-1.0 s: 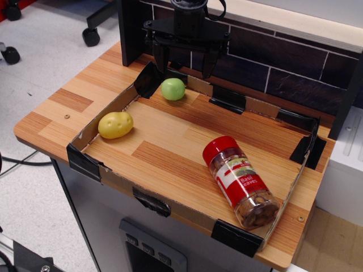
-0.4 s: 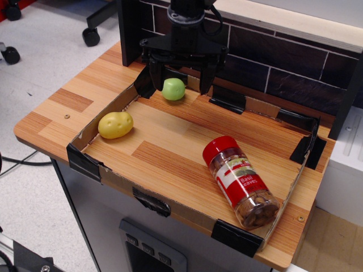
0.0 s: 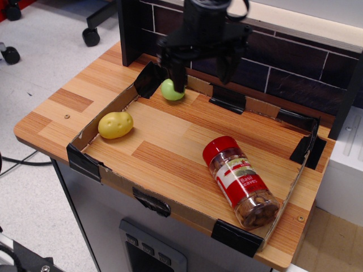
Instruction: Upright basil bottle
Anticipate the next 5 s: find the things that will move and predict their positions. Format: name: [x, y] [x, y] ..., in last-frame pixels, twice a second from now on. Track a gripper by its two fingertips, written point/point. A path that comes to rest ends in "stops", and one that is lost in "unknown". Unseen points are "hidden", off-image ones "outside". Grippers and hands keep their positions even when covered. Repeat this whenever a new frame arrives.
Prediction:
basil bottle with red cap: [240, 182] [240, 182] [240, 182] [241, 182] [241, 182] [238, 179] [225, 160] [217, 126] [220, 109] [218, 114] [217, 117]
black robot gripper: [180, 92]/[225, 83] [201, 129]/[243, 117] [201, 149]/[243, 138] [201, 159]/[241, 147] [202, 166]/[243, 152] [200, 161]/[242, 148] [192, 137]/[236, 127] [187, 106]/[233, 94] [192, 92]/[237, 78] [194, 95]/[239, 83] [195, 97]/[239, 86]

